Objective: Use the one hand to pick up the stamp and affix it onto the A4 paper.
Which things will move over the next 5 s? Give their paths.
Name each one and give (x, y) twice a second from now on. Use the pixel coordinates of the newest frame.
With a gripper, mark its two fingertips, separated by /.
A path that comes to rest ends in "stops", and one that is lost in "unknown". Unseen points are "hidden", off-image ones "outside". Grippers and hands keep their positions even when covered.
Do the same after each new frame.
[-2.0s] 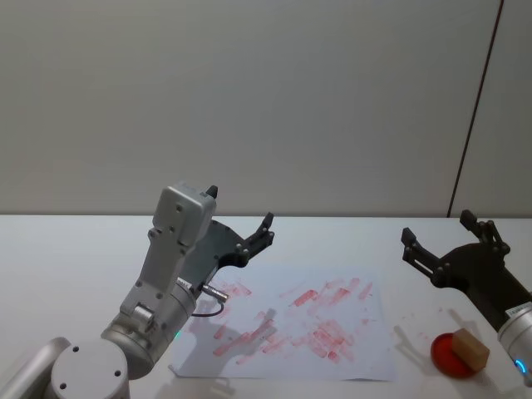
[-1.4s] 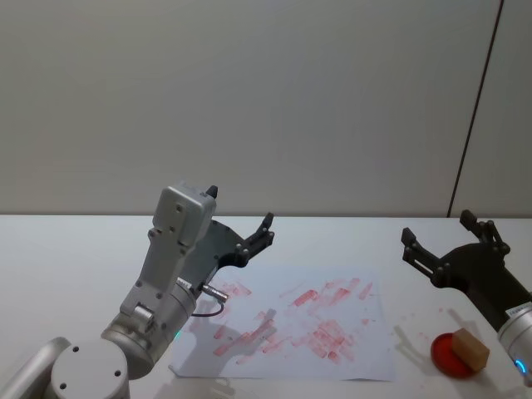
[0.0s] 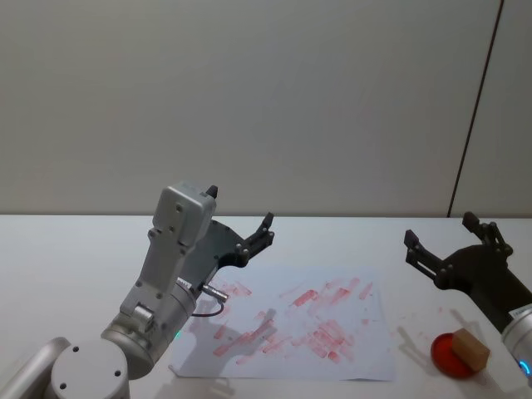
wooden block stamp: (471, 349) (471, 349) (471, 349) (471, 349) (471, 349) (471, 349) (471, 349) (470, 349) (469, 348) (464, 340) (435, 297)
robot's right gripper: (411, 236)/(465, 218) (433, 272)/(487, 253) (459, 319)/(511, 297) (458, 343)/(508, 318) (459, 363)/(508, 336) (451, 365)/(498, 338) (446, 363)/(493, 336) (447, 359)/(487, 337) (458, 353)/(476, 343) (461, 348)/(472, 342) (437, 297)/(449, 291)

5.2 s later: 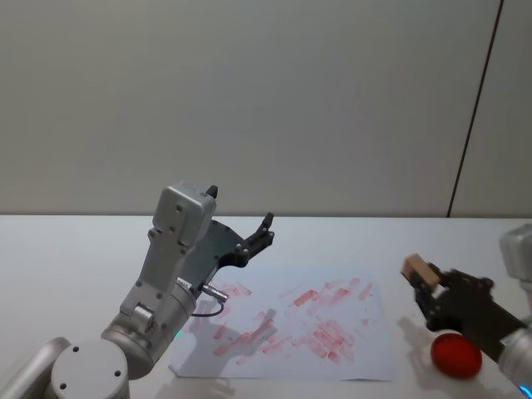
wooden block stamp: (420, 274) (346, 265) (302, 291) (300, 315) (306, 322) (329, 308) (363, 284) (398, 260) (426, 279) (453, 309) (451, 330)
robot's right gripper: (412, 274)/(423, 269) (336, 266)/(346, 260) (297, 292)/(306, 285) (296, 319)/(305, 312) (304, 328)/(313, 322) (303, 315)/(313, 310) (316, 247)/(327, 243) (390, 252)/(401, 248) (430, 280)/(442, 276) (449, 313)/(460, 309) (446, 332)/(457, 327)

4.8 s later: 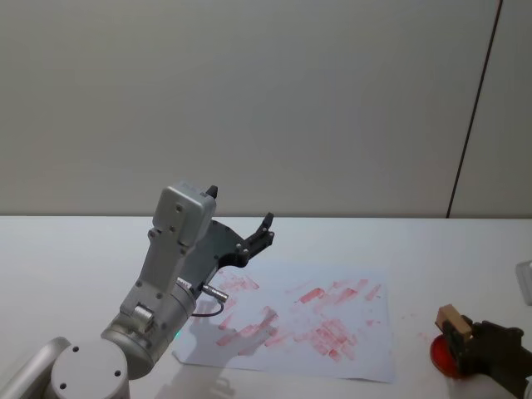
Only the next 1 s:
wooden block stamp: (453, 324) (447, 337) (448, 338)
robot's right gripper: (448, 328)/(459, 323) (441, 335)/(455, 329) (428, 341)/(463, 326)

